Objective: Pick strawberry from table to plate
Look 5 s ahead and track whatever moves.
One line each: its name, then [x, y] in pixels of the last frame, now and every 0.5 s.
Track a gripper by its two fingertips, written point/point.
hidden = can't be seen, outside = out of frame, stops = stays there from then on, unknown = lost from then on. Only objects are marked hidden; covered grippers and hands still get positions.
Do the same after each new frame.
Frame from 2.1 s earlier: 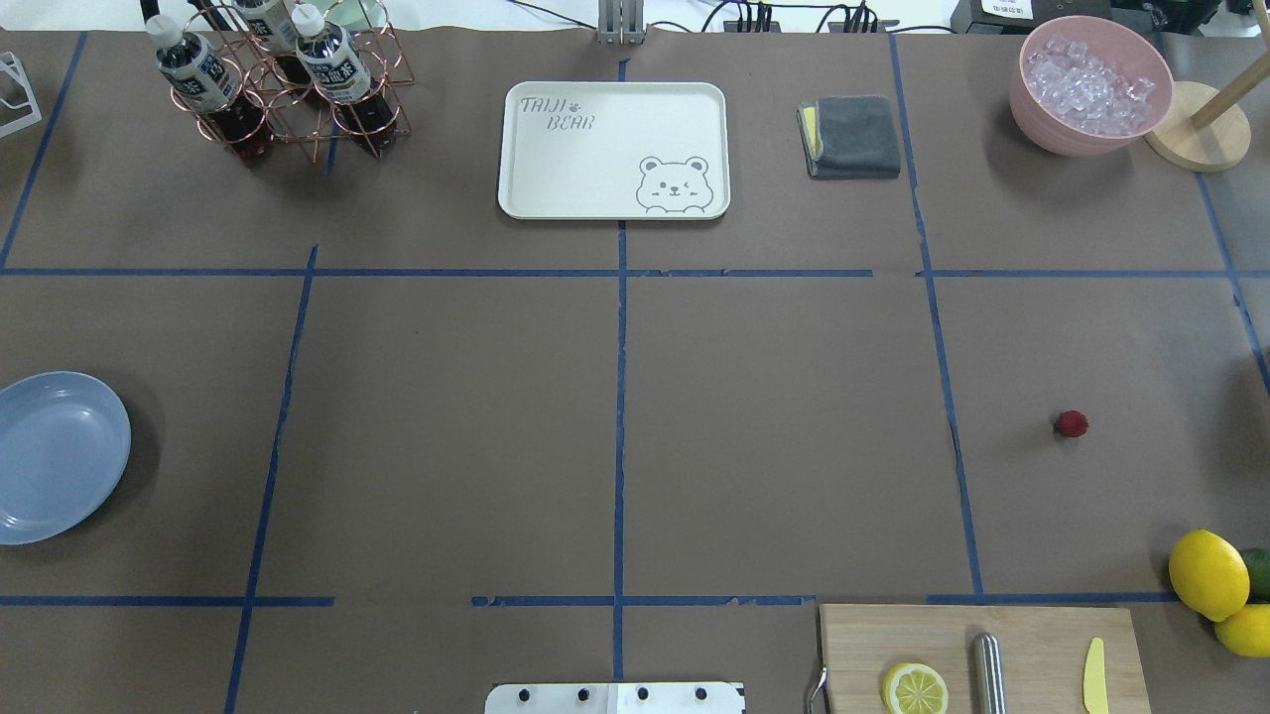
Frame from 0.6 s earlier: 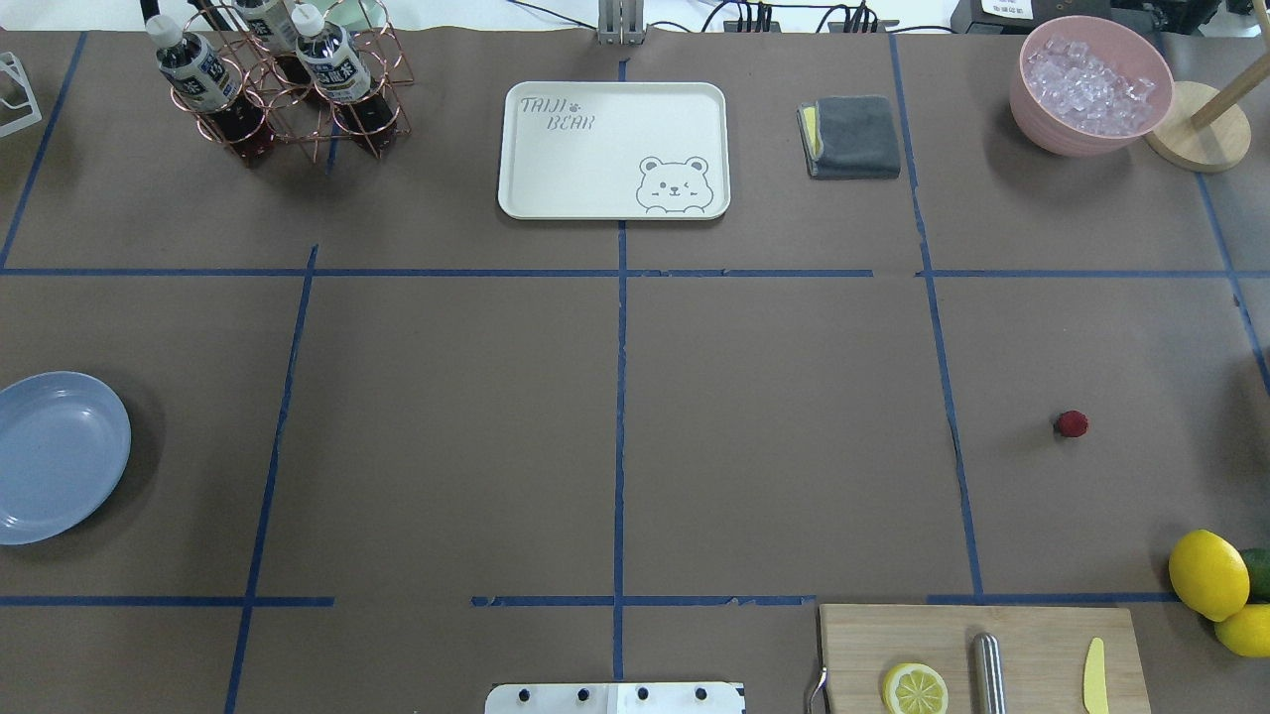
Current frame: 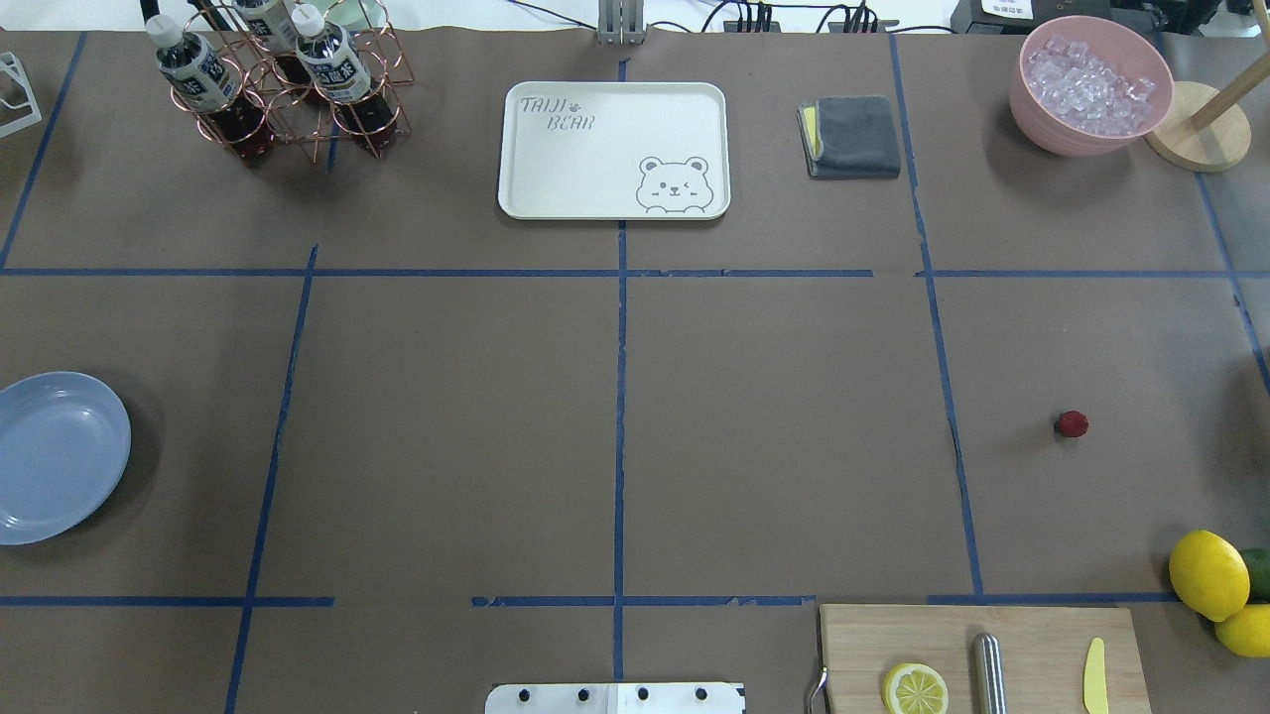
blue plate: [44, 458] [44, 458] [44, 458] [44, 458] [44, 458] [99, 428] [175, 388] [341, 370] [595, 377] [617, 386] [620, 393]
robot's left gripper: outside outside outside outside outside outside [46, 386]/[49, 387] [261, 325]/[263, 326] [506, 362]/[509, 363] [537, 373]/[540, 374] [540, 388]/[542, 388]

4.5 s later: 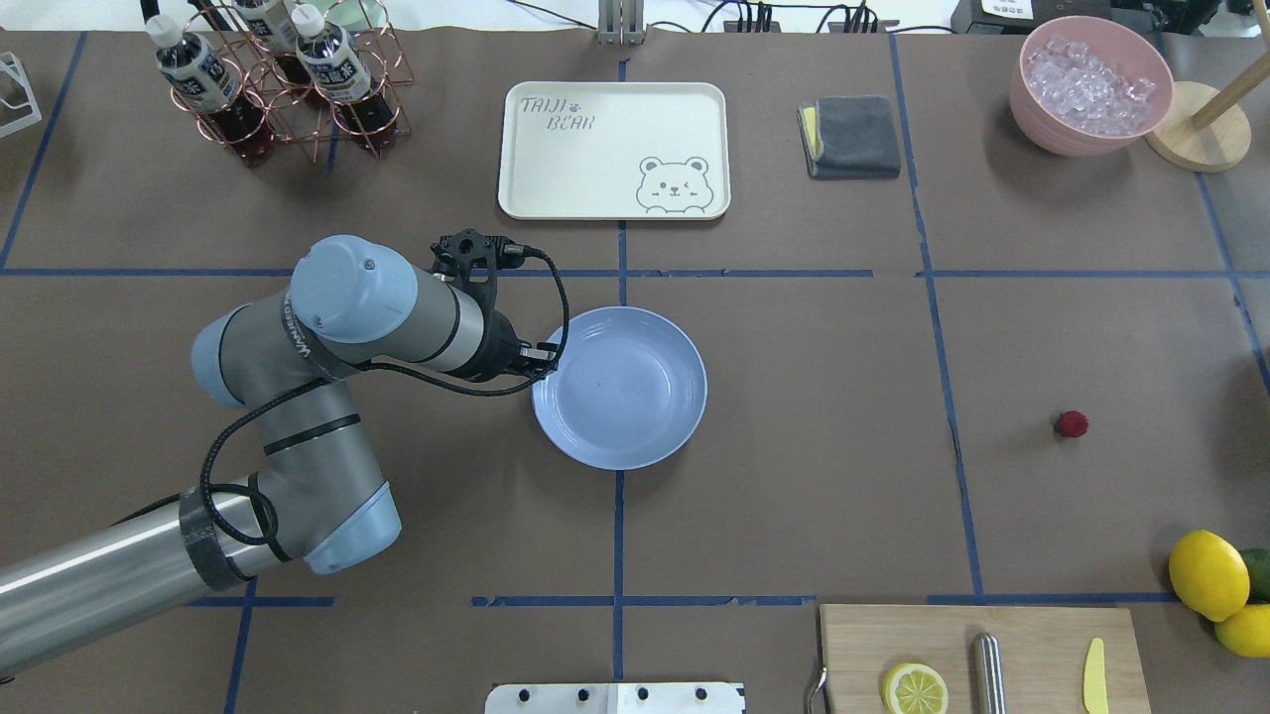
robot's left gripper: [537, 375]/[540, 375] [540, 388]/[543, 389] [536, 388]/[554, 391] [418, 298]/[482, 317] [77, 101]/[152, 151] outside outside outside outside stops
robot's right gripper: outside outside outside outside outside outside [1241, 262]/outside [1156, 299]/[1227, 284] [1087, 386]/[1159, 371] [1046, 422]/[1115, 406] [1040, 426]/[1107, 408]

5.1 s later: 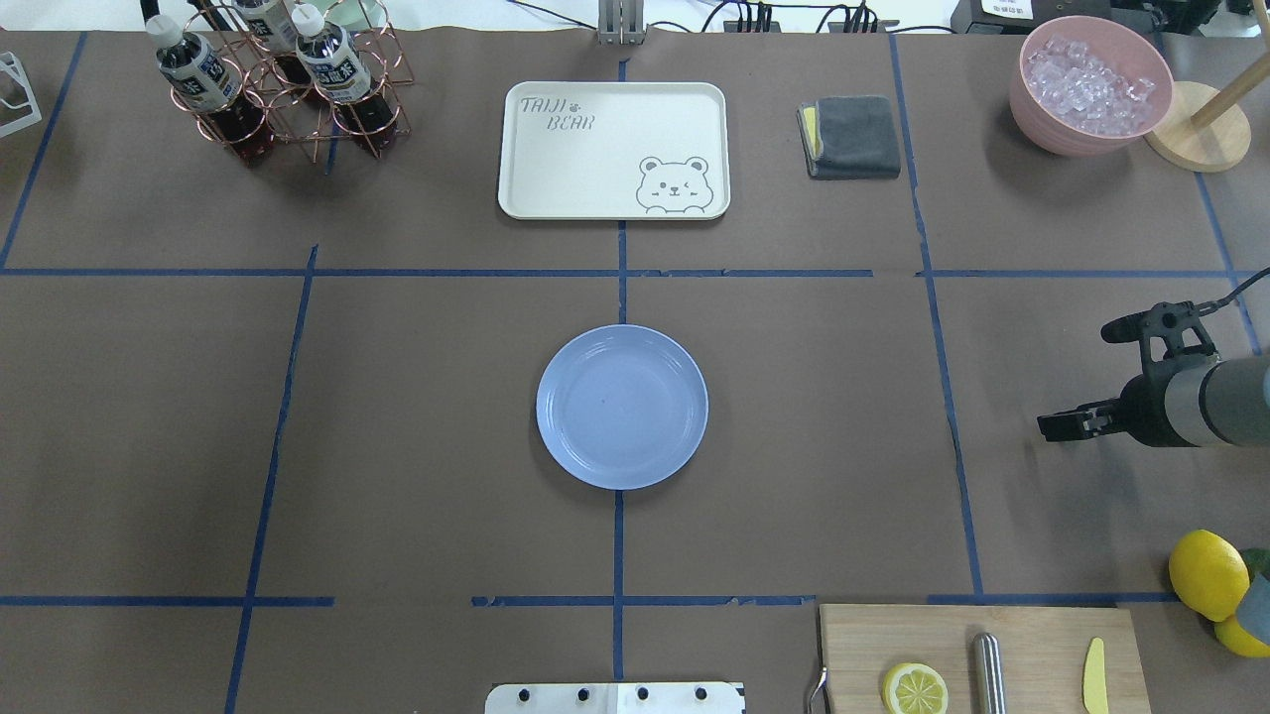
red strawberry: hidden hidden hidden hidden [853, 357] hidden hidden hidden hidden hidden [629, 407]
robot's right gripper: [1041, 426]/[1108, 408] [1047, 426]/[1103, 412] [1050, 425]/[1093, 414] [1033, 411]/[1056, 405] [885, 362]/[908, 359] [707, 363]/[734, 363] [615, 393]/[641, 394] [611, 401]/[637, 402] [613, 403]/[639, 403] [611, 404]/[647, 404] [590, 382]/[653, 383]

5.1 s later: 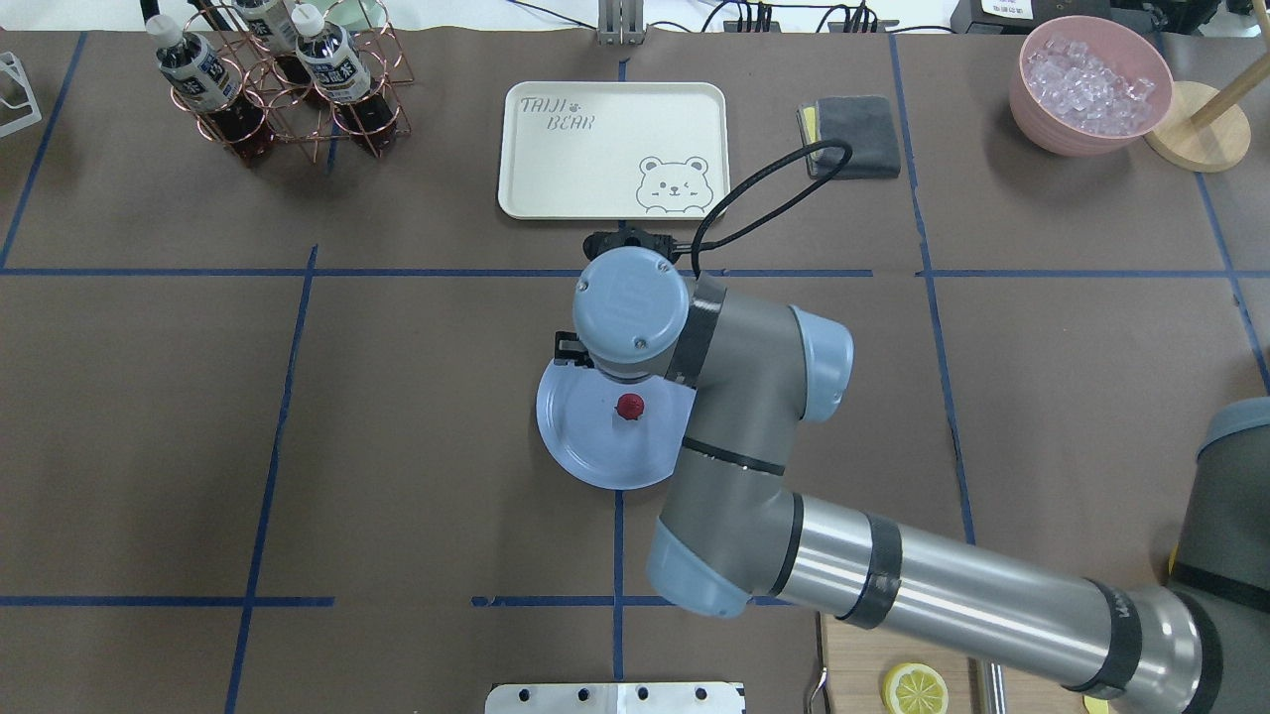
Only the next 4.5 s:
robot's right gripper: [591, 364]/[664, 366] [749, 245]/[828, 237] [1080, 173]/[1160, 149] outside outside stops

